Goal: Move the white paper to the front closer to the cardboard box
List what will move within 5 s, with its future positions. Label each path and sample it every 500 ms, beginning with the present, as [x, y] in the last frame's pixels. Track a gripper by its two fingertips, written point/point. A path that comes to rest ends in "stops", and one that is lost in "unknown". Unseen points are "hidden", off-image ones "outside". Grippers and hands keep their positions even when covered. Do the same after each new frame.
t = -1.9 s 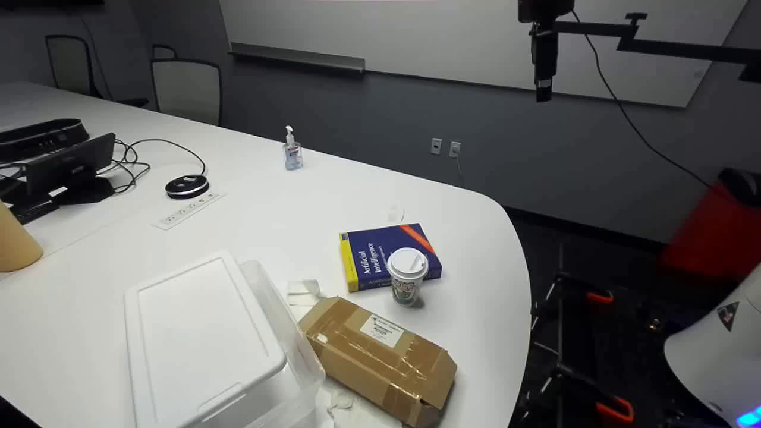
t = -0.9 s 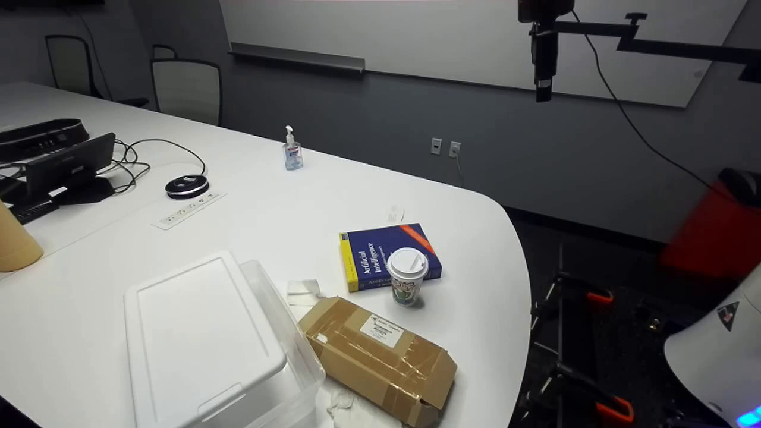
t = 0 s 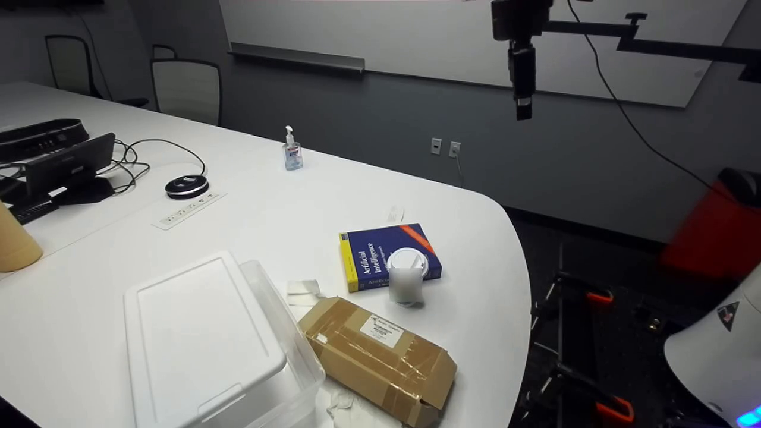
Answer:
gripper: [518, 99]/[523, 118] [460, 150]/[464, 172] [410, 199]/[400, 226] [376, 227]/[358, 256] [360, 237]/[339, 264] [352, 244]/[330, 269] [340, 250]/[316, 273] [332, 257]/[308, 279] [331, 265]/[307, 287] [332, 267]/[307, 289] [336, 272]/[312, 294]

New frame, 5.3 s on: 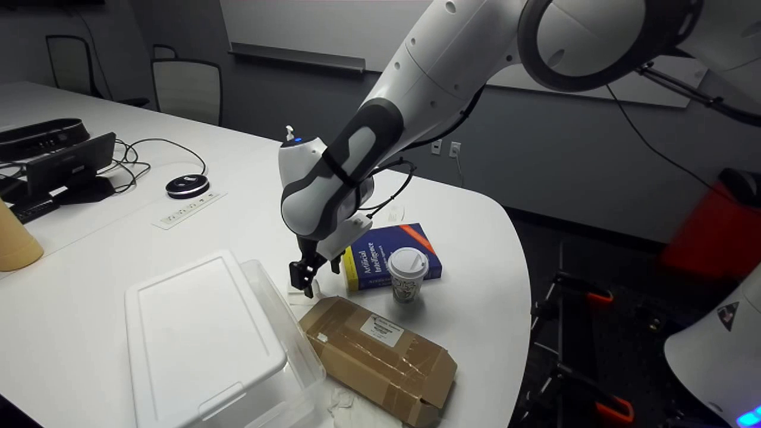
white paper napkin: [304, 294] [304, 294] [305, 293] [308, 292] [306, 287] [300, 269] [324, 252] [362, 251] [396, 297] [396, 361] [391, 407]
gripper: [335, 273]/[311, 295] [330, 272]/[307, 293] [324, 282]/[314, 292] [319, 288]/[319, 288] [315, 282]/[315, 283] [304, 261]/[304, 262] [323, 237]/[323, 237] [369, 231]/[369, 231] [415, 278]/[415, 279] [409, 344]/[409, 345] [409, 389]/[409, 390]

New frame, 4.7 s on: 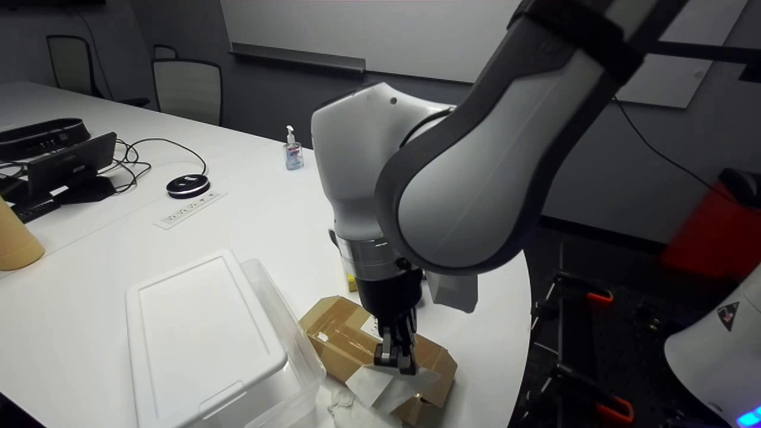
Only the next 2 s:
white paper napkin: [390, 388] [391, 421] hidden hidden [376, 423]
gripper: [406, 368]/[406, 368] [407, 407]/[407, 407] [402, 427]/outside [387, 397]/outside [381, 346]/[366, 400]

